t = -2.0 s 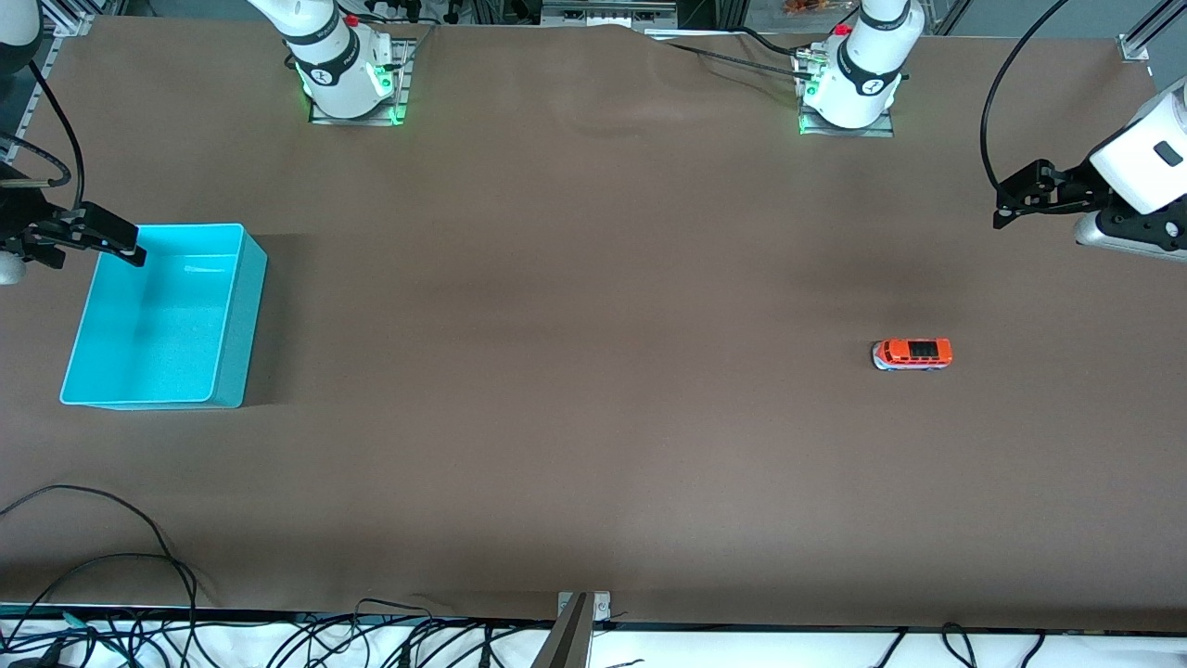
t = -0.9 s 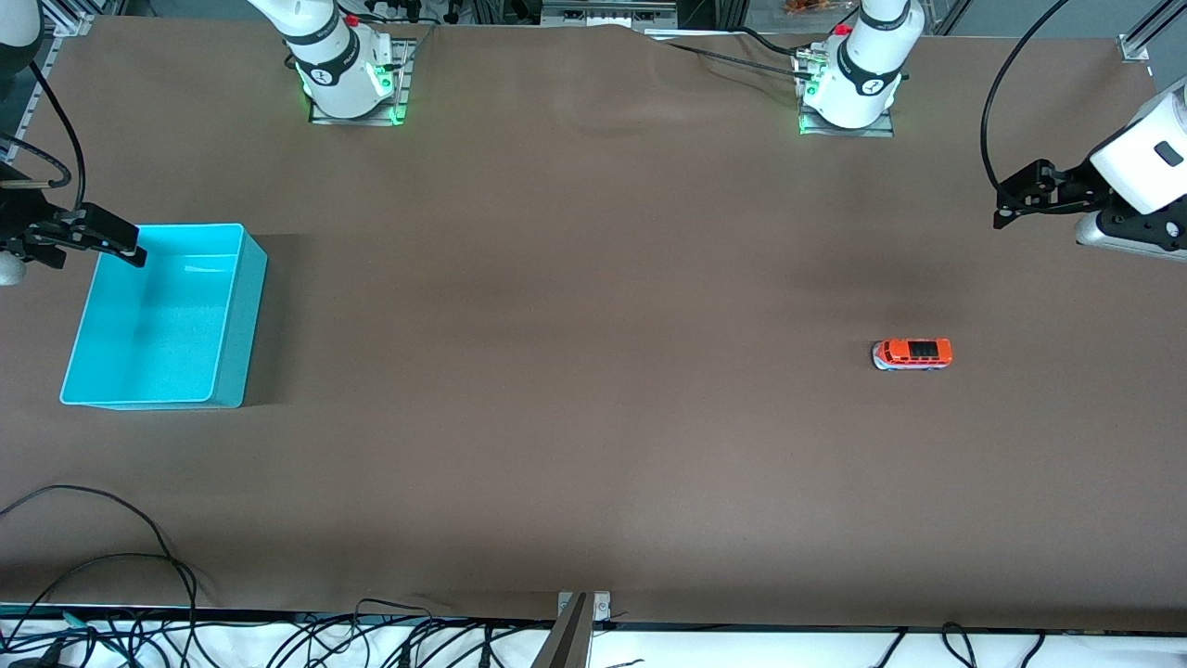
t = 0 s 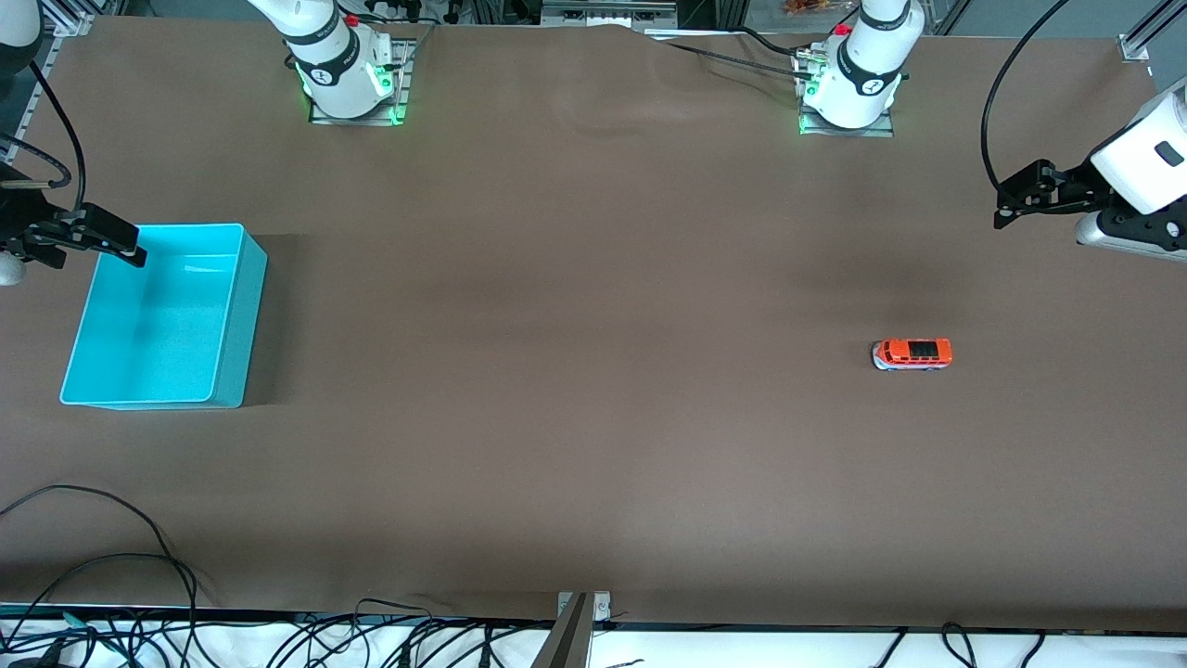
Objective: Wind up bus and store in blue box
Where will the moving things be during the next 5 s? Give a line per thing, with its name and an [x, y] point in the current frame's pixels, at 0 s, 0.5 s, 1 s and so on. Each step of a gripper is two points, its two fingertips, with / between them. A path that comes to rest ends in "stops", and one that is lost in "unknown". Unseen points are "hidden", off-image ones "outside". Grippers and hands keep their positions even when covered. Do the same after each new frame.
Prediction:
robot's left gripper: [1000, 221]/[1075, 235] [1000, 221]/[1075, 235] [999, 221]/[1074, 235] [987, 214]/[1059, 229] [981, 214]/[1050, 235] [994, 218]/[1051, 262] [1002, 279]/[1032, 337] [946, 316]/[965, 369] [928, 326]/[934, 376] [928, 331]/[932, 379] [916, 336]/[918, 375]

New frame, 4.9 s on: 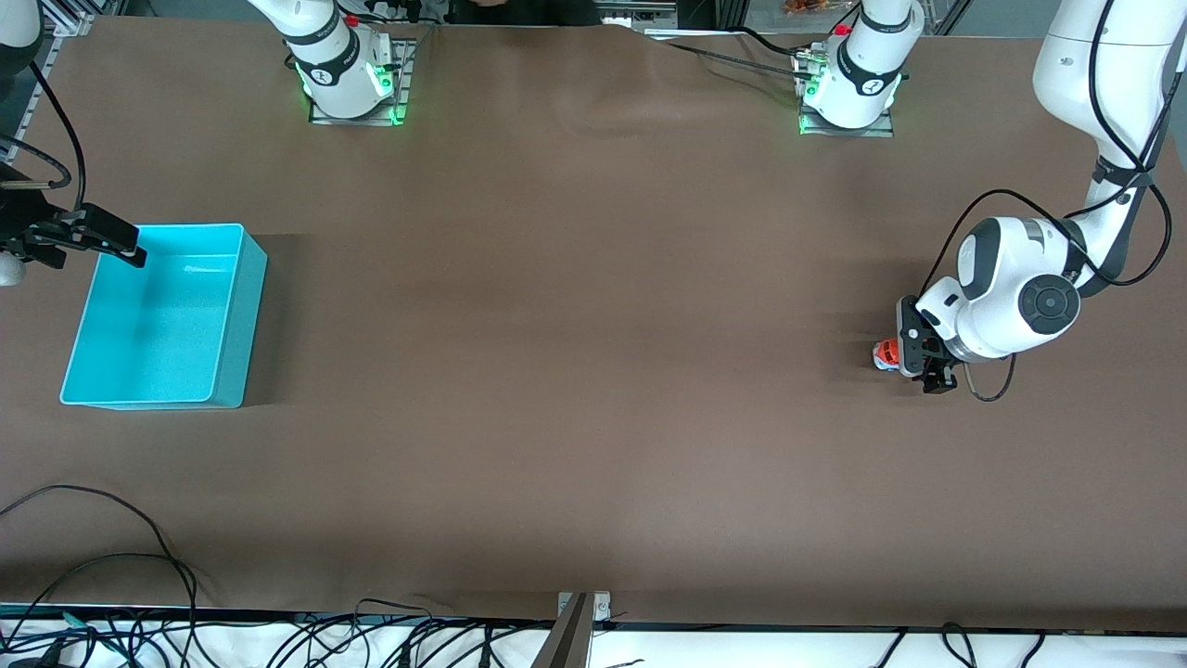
orange toy bus: [913, 354] [910, 354] [915, 354] [940, 354] [987, 351] [1000, 350] [1005, 350] [1010, 350] [1016, 349] [1021, 349] [1027, 348]
robot's left gripper: [915, 331]/[917, 378] [915, 343]/[916, 369] [910, 343]/[912, 369] [944, 341]/[947, 368] [995, 339]/[999, 365] [1027, 337]/[1031, 362] stops

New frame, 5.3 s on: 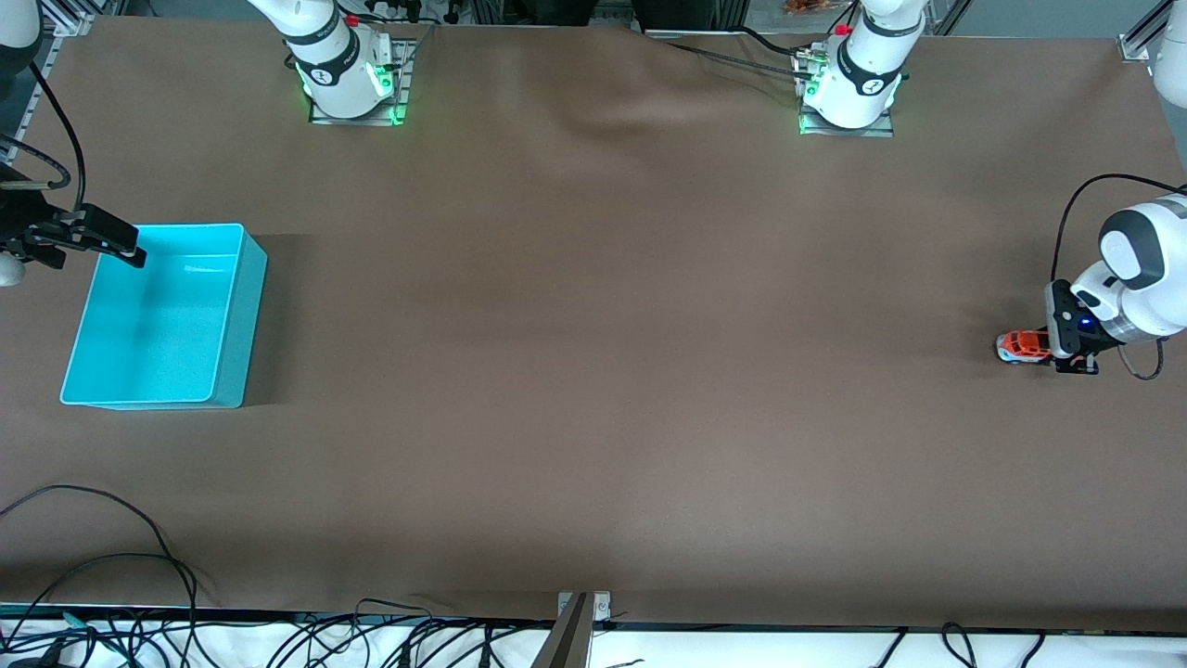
orange toy bus: [1033, 347] [1039, 347] [1018, 346] [924, 341] [722, 332] [497, 323] [297, 314] stops
robot's left gripper: [1041, 336]/[1044, 362] [1043, 336]/[1047, 361] [1034, 316]/[1037, 362] [1055, 303]/[1062, 354] [1030, 292]/[1053, 349] [983, 286]/[1023, 339] [978, 244]/[1025, 293] [980, 229]/[1037, 275] [947, 223]/[1022, 244] [969, 208]/[1038, 224] [972, 200]/[1043, 218]
robot's right gripper: [66, 262]/[139, 260] [66, 262]/[139, 260] [66, 262]/[139, 260] [66, 262]/[139, 260] [66, 262]/[139, 260] [66, 262]/[139, 260] [66, 262]/[139, 260] [66, 262]/[139, 260] [66, 261]/[139, 260] [79, 260]/[151, 258] [100, 270]/[169, 267]

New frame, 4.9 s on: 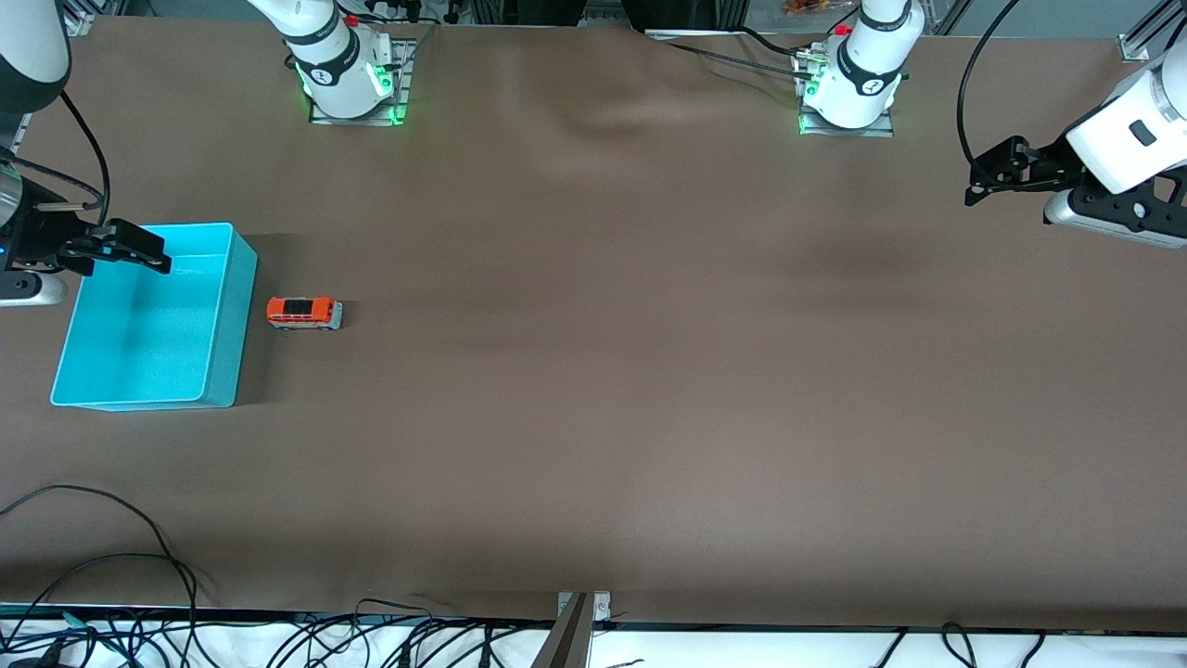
robot's left gripper: [971, 198]/[1042, 215] [971, 207]/[1042, 223] [984, 209]/[1058, 224] [1004, 210]/[1083, 223] [1004, 210]/[1083, 223] [999, 210]/[1078, 223] [998, 210]/[1077, 223] [994, 209]/[1073, 223] [980, 205]/[1059, 221] [984, 206]/[1064, 220] [992, 207]/[1072, 211]
robot's right gripper: [95, 269]/[165, 266] [153, 281]/[218, 277] [206, 290]/[266, 289] [245, 275]/[299, 274] [268, 276]/[314, 292] [261, 269]/[297, 299] [275, 277]/[295, 316] [287, 286]/[301, 328] [296, 289]/[309, 330] [298, 298]/[307, 326] [299, 301]/[306, 325]

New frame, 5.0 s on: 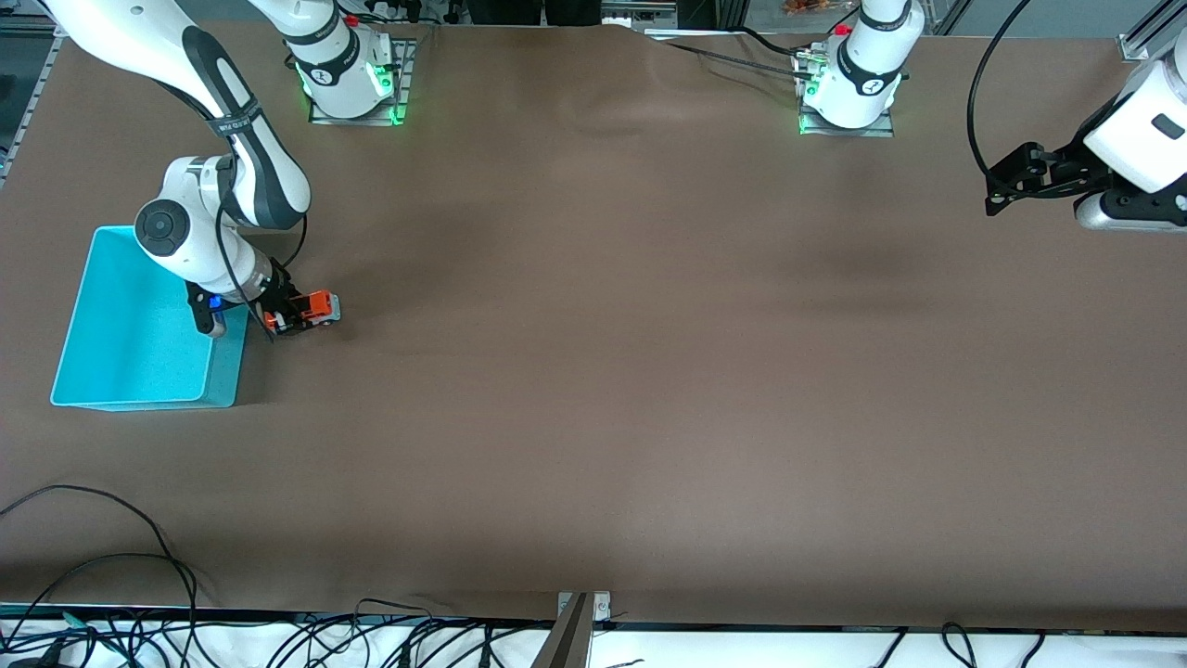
orange toy bus: [302, 312] [287, 310] [257, 298] [185, 283] [146, 283] [134, 288] [134, 290] [144, 294] stops
robot's right gripper: [299, 301]/[306, 325] [280, 299]/[294, 321] [248, 289]/[271, 305] [167, 279]/[197, 288] [131, 278]/[162, 283] [116, 285]/[147, 286] [136, 290]/[165, 291] [142, 294]/[170, 295] [108, 294]/[160, 301] [93, 285]/[150, 293] [72, 229]/[133, 240]

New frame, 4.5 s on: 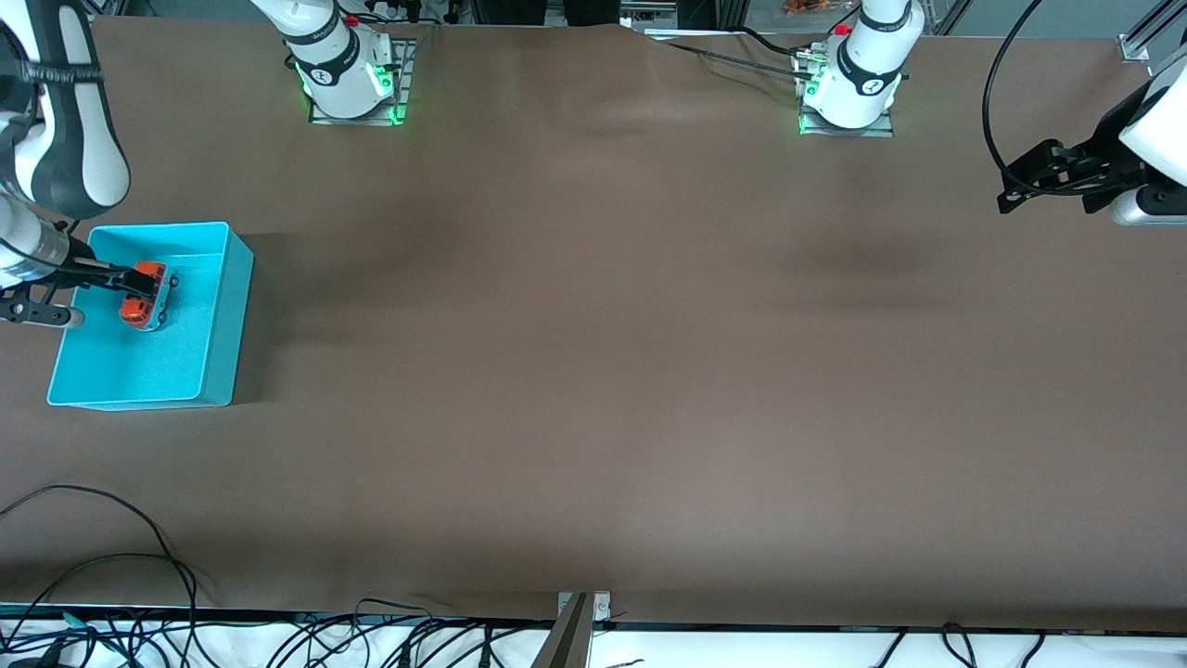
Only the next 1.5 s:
robot's right gripper: [93, 285]/[150, 293] [72, 229]/[133, 240] [72, 203]/[140, 208] [114, 221]/[182, 223]

